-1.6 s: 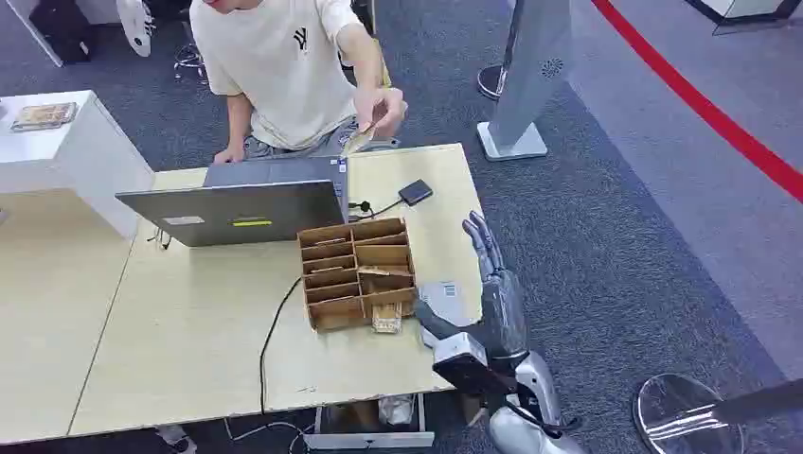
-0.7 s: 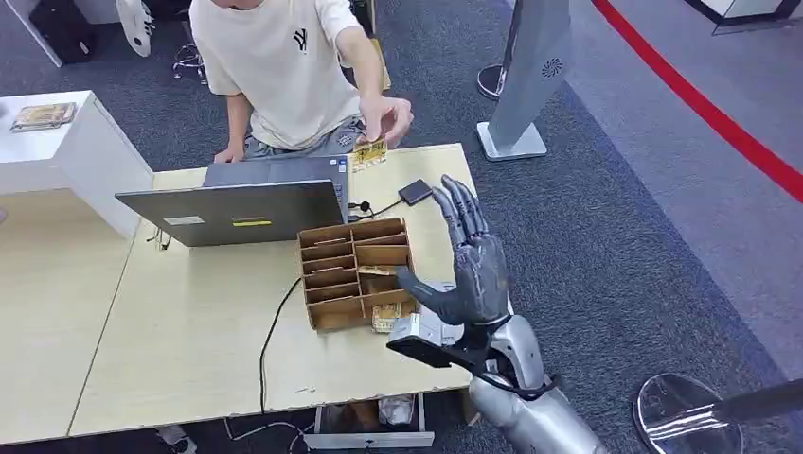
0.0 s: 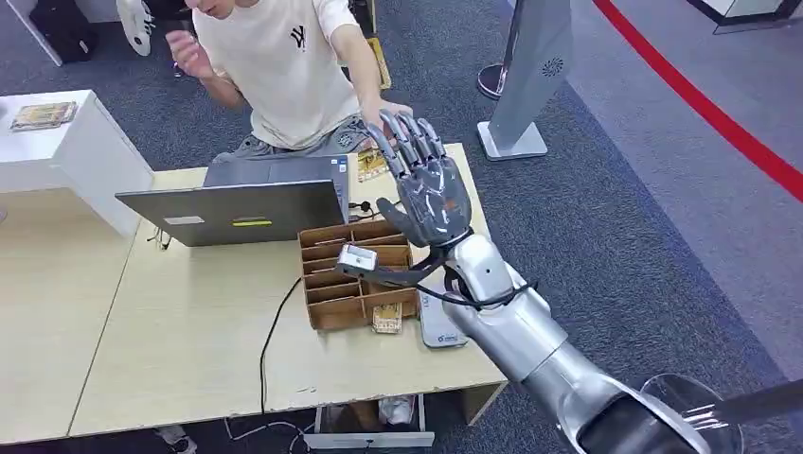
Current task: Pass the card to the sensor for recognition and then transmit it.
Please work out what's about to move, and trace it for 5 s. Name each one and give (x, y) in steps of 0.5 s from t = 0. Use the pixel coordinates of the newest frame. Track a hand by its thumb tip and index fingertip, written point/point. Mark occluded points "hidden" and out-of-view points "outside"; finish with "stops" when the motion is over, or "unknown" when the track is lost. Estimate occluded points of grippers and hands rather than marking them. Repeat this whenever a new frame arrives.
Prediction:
gold printed card: (374, 163) hidden hidden (377, 163) (385, 171) (404, 181) (432, 203) (426, 241) (419, 268) (418, 288) (424, 295)
robot hand: (380, 202)/(369, 127) (377, 183)/(367, 141) (376, 168)/(367, 153) (380, 171)/(372, 153) (390, 179)/(385, 160) (407, 185)/(405, 168) (440, 208)/(445, 190) (436, 246)/(442, 227) (429, 273)/(436, 254) (426, 293)/(434, 273) (430, 301)/(437, 281)
human hand on the left: (189, 36)/(171, 34) (173, 18)/(155, 15) (160, 2)/(142, 0) (163, 8)/(145, 5) (190, 30)/(174, 27) (220, 42)/(208, 36) (242, 70)/(232, 67) (257, 129)/(252, 140) (263, 136)/(255, 147) (264, 135)/(253, 147) (256, 122)/(243, 136)
human hand on the right: (373, 145)/(386, 145) (375, 144)/(391, 143) (377, 143)/(393, 142) (370, 142)/(384, 143) (353, 142)/(358, 151) (359, 142)/(364, 151) stops

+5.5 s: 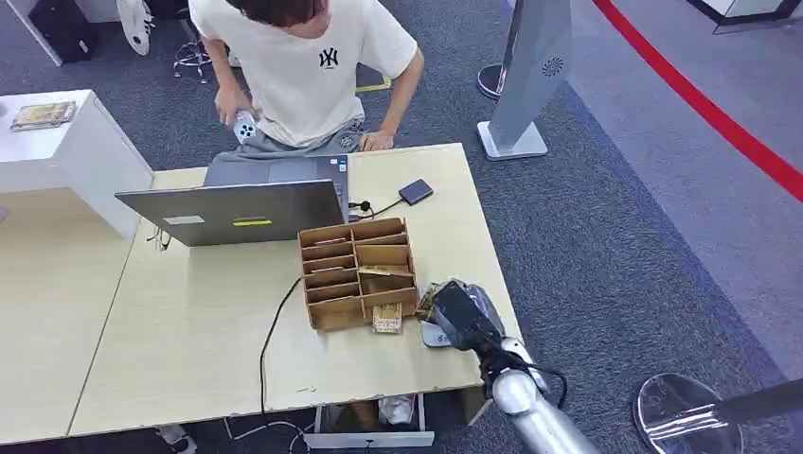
smartphone: (245, 125) (260, 130) (275, 135) (290, 140) (291, 140) (295, 140) (299, 141) (299, 142) (299, 141) (295, 142) (285, 145)
human hand on the left: (248, 109)/(233, 124) (260, 114)/(248, 130) (272, 118)/(263, 137) (284, 123)/(279, 143) (281, 128)/(283, 146) (286, 126)/(288, 145) (291, 126)/(290, 144) (290, 130)/(289, 148) (285, 131)/(288, 148) (283, 129)/(284, 147) (279, 130)/(274, 149)
human hand on the right: (360, 142)/(365, 151) (360, 141)/(365, 151) (359, 141)/(365, 151) (359, 140)/(365, 151) (360, 140)/(365, 151) (360, 140)/(365, 151) (360, 140)/(365, 151) (360, 140)/(365, 151) (360, 140)/(365, 151) (351, 134)/(356, 144) (329, 117)/(334, 127)

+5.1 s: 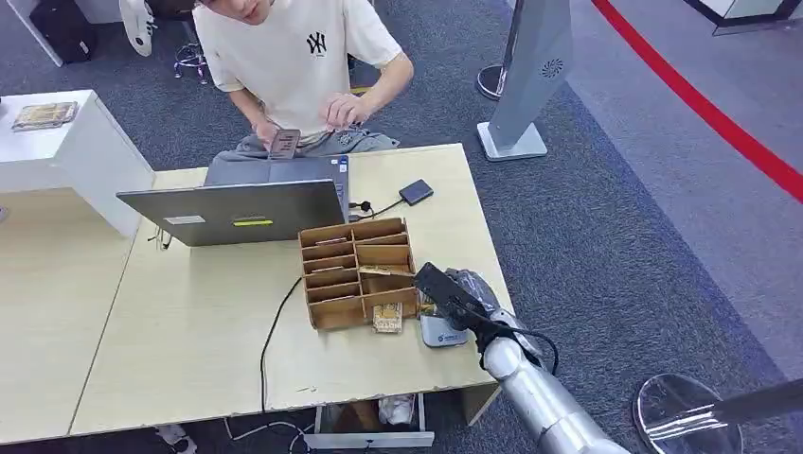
gold printed card: (438, 305) (438, 305) (439, 292) (440, 267) (440, 239) (440, 212) (385, 158) (373, 136) (366, 142) (367, 127) (374, 98)
robot hand: (437, 305)/(440, 281) (437, 305)/(440, 280) (440, 294)/(445, 269) (443, 271)/(449, 247) (446, 244)/(452, 223) (448, 217)/(454, 198) (390, 163)/(400, 142) (377, 142)/(383, 115) (368, 147)/(369, 122) (356, 172)/(356, 123) (349, 202)/(350, 126)
human hand on the right: (325, 114)/(330, 124) (350, 153)/(357, 166) (359, 168)/(367, 183) (353, 166)/(363, 181) (344, 163)/(357, 178) (335, 161)/(351, 174) (353, 169)/(343, 191) (352, 152)/(344, 173) (356, 142)/(358, 156) (369, 123)/(374, 132) (371, 99)/(370, 107)

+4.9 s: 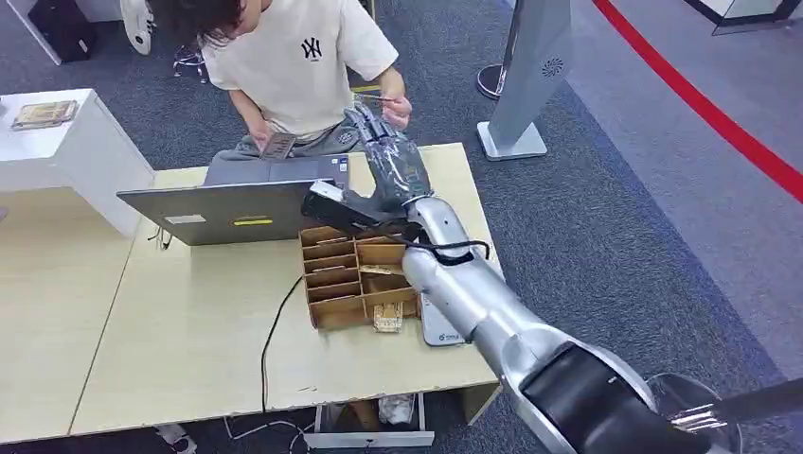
smartphone: (277, 148) (284, 154) (288, 156) (291, 149) (295, 139) (298, 124) (290, 91) (282, 71) (283, 70) (285, 74) (293, 78)
robot hand: (346, 196)/(348, 113) (357, 227)/(359, 176) (366, 259)/(366, 230) (370, 293)/(368, 268) (379, 304)/(376, 282) (383, 296)/(379, 276) (385, 290)/(381, 271) (383, 285)/(378, 263) (380, 281)/(376, 257) (383, 278)/(382, 253) (392, 276)/(390, 254)
human hand on the left: (271, 134)/(265, 152) (279, 144)/(271, 156) (284, 148)/(276, 158) (286, 141)/(279, 156) (288, 124)/(283, 142) (289, 109)/(287, 127) (285, 83)/(284, 99) (276, 78)/(283, 81) (274, 76)/(284, 79) (278, 74)/(286, 80) (288, 71)/(291, 83)
human hand on the right: (384, 100)/(385, 108) (318, 95)/(311, 102) (278, 86)/(265, 92) (276, 73)/(264, 76) (279, 69)/(266, 70) (287, 69)/(273, 70) (289, 67)/(275, 69) (289, 66)/(274, 67) stops

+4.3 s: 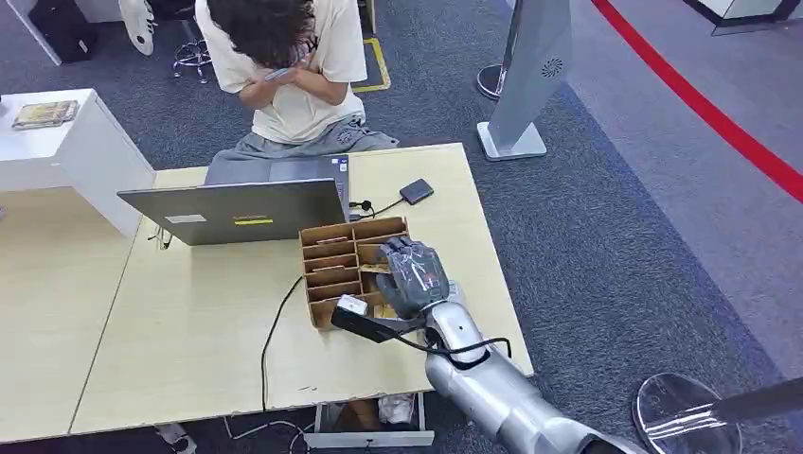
gold printed card: hidden hidden hidden hidden hidden hidden hidden hidden (310, 138) (351, 129) (390, 166)
smartphone: (281, 73) (290, 77) (298, 80) (305, 89) (309, 104) (311, 108) (305, 102) (288, 89) (272, 77) (255, 54) (248, 45)
robot hand: (380, 278)/(379, 252) (388, 277)/(387, 254) (397, 276)/(395, 255) (402, 265)/(401, 245) (403, 241)/(403, 218) (390, 251)/(390, 230) (370, 278)/(367, 263) (369, 281)/(366, 264) stops
human hand on the left: (274, 75)/(284, 79) (284, 72)/(289, 82) (294, 68)/(294, 85) (302, 71)/(298, 92) (307, 84)/(300, 106) (311, 88)/(300, 110) (308, 84)/(298, 105) (292, 75)/(292, 91) (276, 66)/(286, 77) (259, 55)/(279, 52) (253, 50)/(274, 43)
human hand on the right: (291, 64)/(276, 65) (290, 63)/(275, 62) (289, 63)/(274, 59) (284, 60)/(268, 55) (273, 54)/(254, 47) (262, 48)/(242, 38) (262, 53)/(244, 43) (285, 85)/(274, 84) (307, 117)/(304, 124) (349, 129)/(355, 139) (383, 163)/(399, 169)

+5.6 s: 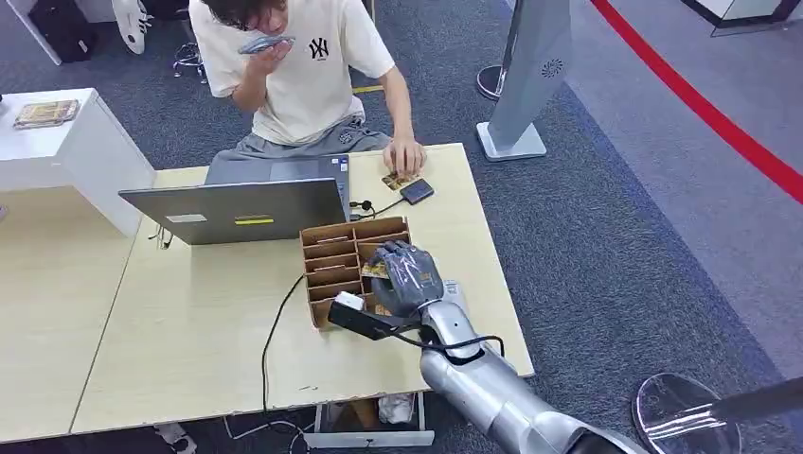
gold printed card: (400, 179) (395, 163) (389, 147) (390, 150) (391, 152) (393, 156) (396, 153) (395, 150) (398, 156) (403, 163) (403, 164)
gold printed card: (383, 271) (383, 272) (383, 273) (383, 273) (383, 272) (379, 244) (394, 218) (412, 213) (377, 200) (324, 173) (305, 153)
smartphone: (266, 44) (263, 42) (260, 40) (269, 67) (278, 95) (284, 103) (285, 106) (286, 109) (288, 114) (294, 125) (300, 135)
robot hand: (375, 282)/(371, 261) (376, 283)/(373, 262) (376, 285)/(374, 263) (378, 282)/(376, 263) (380, 279)/(378, 262) (381, 250)/(381, 236) (399, 225)/(401, 213) (414, 219)/(416, 208) (383, 206)/(384, 193) (330, 179)/(331, 159) (309, 159)/(307, 129)
human hand on the left: (265, 50)/(289, 44) (264, 48)/(287, 41) (262, 46)/(285, 39) (265, 68)/(282, 70) (267, 90)/(279, 102) (271, 97)/(282, 110) (272, 99)/(283, 113) (274, 101)/(282, 116) (278, 104)/(283, 121) (287, 113)/(287, 132) (294, 124)/(292, 142)
human hand on the right: (389, 168)/(400, 176) (386, 155)/(396, 163) (383, 142)/(391, 151) (386, 143)/(394, 153) (388, 144)/(396, 156) (391, 145)/(397, 157) (396, 141)/(401, 153) (395, 139)/(399, 155) (395, 142)/(401, 158) (389, 140)/(400, 152) (373, 123)/(386, 137)

